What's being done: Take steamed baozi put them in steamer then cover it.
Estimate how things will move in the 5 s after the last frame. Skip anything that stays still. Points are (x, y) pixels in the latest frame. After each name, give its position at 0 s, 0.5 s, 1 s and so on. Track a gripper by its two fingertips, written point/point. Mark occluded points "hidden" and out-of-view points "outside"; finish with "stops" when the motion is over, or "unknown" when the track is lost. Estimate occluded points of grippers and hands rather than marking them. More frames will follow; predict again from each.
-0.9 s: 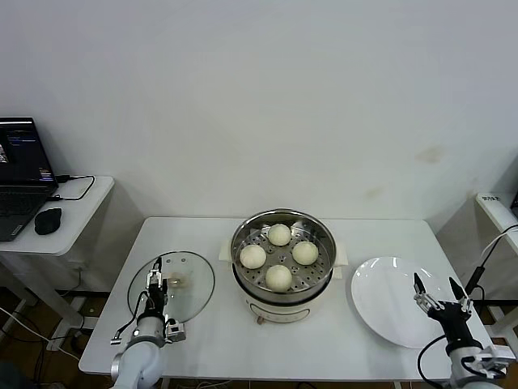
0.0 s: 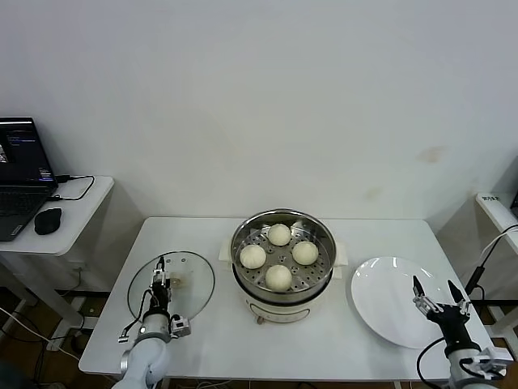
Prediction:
glass lid with cream handle: (172, 287) (167, 285) (162, 282) (159, 269) (167, 246) (213, 239) (244, 241) (275, 243) (286, 246) (284, 250) (284, 250)
robot's left gripper: (164, 256)/(170, 273) (167, 266)/(169, 271) (163, 267)/(163, 269) (156, 245)/(157, 247) (162, 220)/(163, 222) (207, 211)/(208, 213) (267, 212)/(267, 214) (293, 213)/(293, 215) (289, 218)/(289, 220) (287, 222)/(287, 224) (288, 224)/(288, 226)

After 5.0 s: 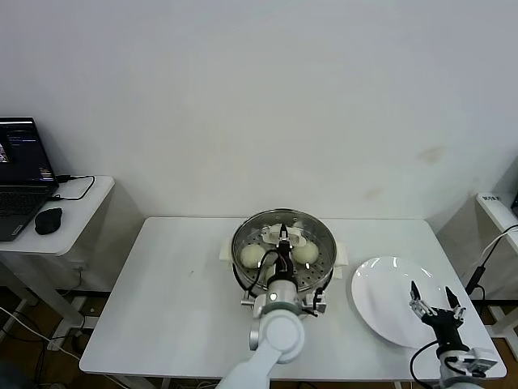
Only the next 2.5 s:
robot's left gripper: (288, 224)/(288, 226) (289, 222)/(289, 230) (290, 218)/(291, 241) (258, 213)/(268, 239) (179, 234)/(211, 253) (154, 293)/(189, 302)
robot's right gripper: (450, 290)/(418, 283) (450, 290)/(418, 283) (450, 291)/(418, 284) (437, 290)/(405, 286) (413, 295)/(381, 295) (402, 300)/(370, 303)

